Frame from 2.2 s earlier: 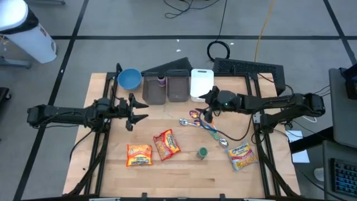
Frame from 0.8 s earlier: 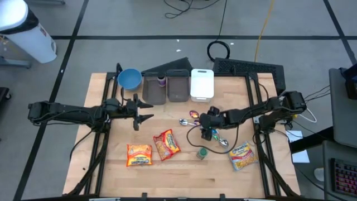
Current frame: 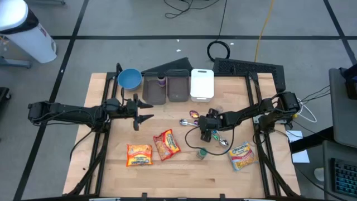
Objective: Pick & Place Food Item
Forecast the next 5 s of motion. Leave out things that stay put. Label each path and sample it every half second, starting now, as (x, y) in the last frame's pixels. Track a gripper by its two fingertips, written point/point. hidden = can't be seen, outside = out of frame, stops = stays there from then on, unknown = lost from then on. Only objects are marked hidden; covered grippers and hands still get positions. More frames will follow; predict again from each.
iridescent spoon with teal handle: (206, 130) (206, 130) (206, 128) (205, 125) (203, 111) (201, 99) (199, 98) (199, 97) (199, 97) (196, 96) (195, 95)
robot's left gripper: (154, 107)/(154, 115) (154, 107)/(154, 115) (154, 107)/(154, 116) (154, 107)/(154, 116) (154, 106)/(154, 115) (156, 97)/(157, 105) (173, 92)/(174, 98) (185, 96)/(185, 100) stops
robot's right gripper: (201, 129)/(203, 122) (202, 128)/(202, 125) (202, 127)/(202, 127) (201, 126)/(201, 125) (197, 117)/(197, 117) (196, 98)/(196, 98) (195, 97)/(195, 96) (195, 98)/(195, 98) (195, 96)/(195, 96) (192, 95)/(192, 95) (192, 94)/(192, 94)

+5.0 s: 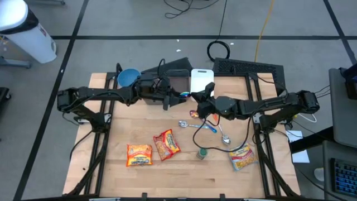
iridescent spoon with teal handle: (195, 95) (195, 95) (194, 93) (193, 91) (189, 89) (182, 85) (174, 82) (169, 81) (169, 82) stops
robot's left gripper: (186, 97)/(186, 101) (186, 98)/(186, 99) (186, 99)/(186, 99) (185, 98)/(185, 99) (181, 93)/(181, 93) (176, 90)/(176, 90) (169, 82)/(169, 83) (164, 87)/(165, 87) (162, 88)/(162, 89) (163, 91)/(163, 91) (166, 94)/(166, 95)
robot's right gripper: (192, 94)/(192, 94) (191, 94)/(191, 94) (191, 94)/(191, 94) (191, 96)/(191, 95) (195, 98)/(197, 93) (199, 106)/(200, 96) (197, 100)/(197, 92) (191, 98)/(190, 90) (179, 101)/(178, 92) (170, 97)/(169, 89) (172, 95)/(170, 87)

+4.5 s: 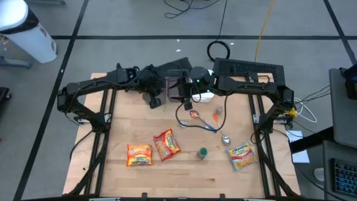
iridescent spoon with teal handle: (168, 83) (169, 85) (170, 86) (170, 88) (170, 88) (171, 88) (174, 87) (178, 85) (181, 83) (178, 83) (176, 83)
robot's left gripper: (163, 91)/(163, 91) (166, 94)/(166, 95) (166, 93)/(166, 94) (166, 93)/(166, 93) (166, 93)/(166, 93) (166, 91)/(167, 95) (163, 90)/(164, 98) (155, 89)/(156, 98) (154, 94)/(154, 102) (155, 98)/(155, 105) (155, 97)/(155, 105)
robot's right gripper: (170, 97)/(169, 89) (172, 95)/(170, 87) (170, 98)/(168, 90) (168, 97)/(167, 92) (167, 94)/(167, 93) (168, 94)/(168, 93) (174, 89)/(174, 88) (176, 86)/(176, 86) (180, 81)/(180, 81) (175, 81)/(175, 81) (171, 80)/(171, 80)

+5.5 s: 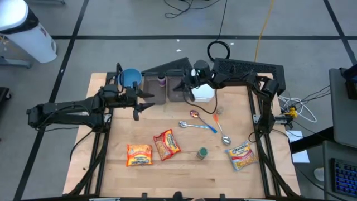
gray plastic bin: (178, 85) (179, 85) (179, 85) (185, 85) stops
robot's left gripper: (155, 96)/(155, 103) (154, 94)/(155, 102) (154, 94)/(155, 102) (154, 94)/(155, 101) (154, 93)/(155, 101) (154, 93)/(155, 101) (154, 93)/(155, 101) (154, 94)/(155, 101) (153, 91)/(155, 98) (164, 86)/(166, 93) (179, 92)/(180, 99)
robot's right gripper: (173, 90)/(173, 90) (174, 88)/(174, 88) (174, 91)/(174, 91) (177, 84)/(177, 84) (175, 89)/(175, 89) (175, 90)/(175, 90) (174, 90)/(174, 90) (173, 89)/(173, 85) (175, 85)/(174, 80) (193, 95)/(194, 90) (206, 96)/(207, 92)

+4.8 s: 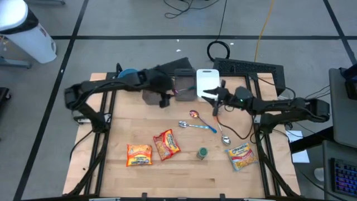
robot's left gripper: (175, 89)/(175, 96) (182, 95)/(182, 101) (181, 92)/(182, 99) (180, 93)/(180, 99) (180, 95)/(180, 98) (180, 96)/(180, 97) (179, 97)/(179, 97) (176, 98)/(176, 99) (177, 97)/(177, 99) (181, 94)/(181, 96) (175, 86)/(176, 95)

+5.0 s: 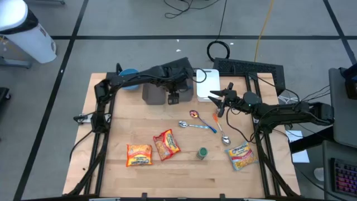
robot's left gripper: (175, 86)/(176, 95) (169, 85)/(169, 93) (164, 101)/(163, 109) (161, 108)/(159, 116) (161, 124)/(159, 131) (160, 126)/(160, 131) (167, 124)/(167, 129) (168, 126)/(168, 131) (170, 126)/(170, 131) (169, 127)/(169, 133) (169, 129)/(169, 131)
robot's right gripper: (208, 96)/(210, 92) (208, 95)/(210, 90) (208, 97)/(209, 92) (204, 105)/(204, 97) (191, 129)/(190, 118) (188, 137)/(187, 126) (190, 136)/(188, 126) (193, 129)/(192, 118) stops

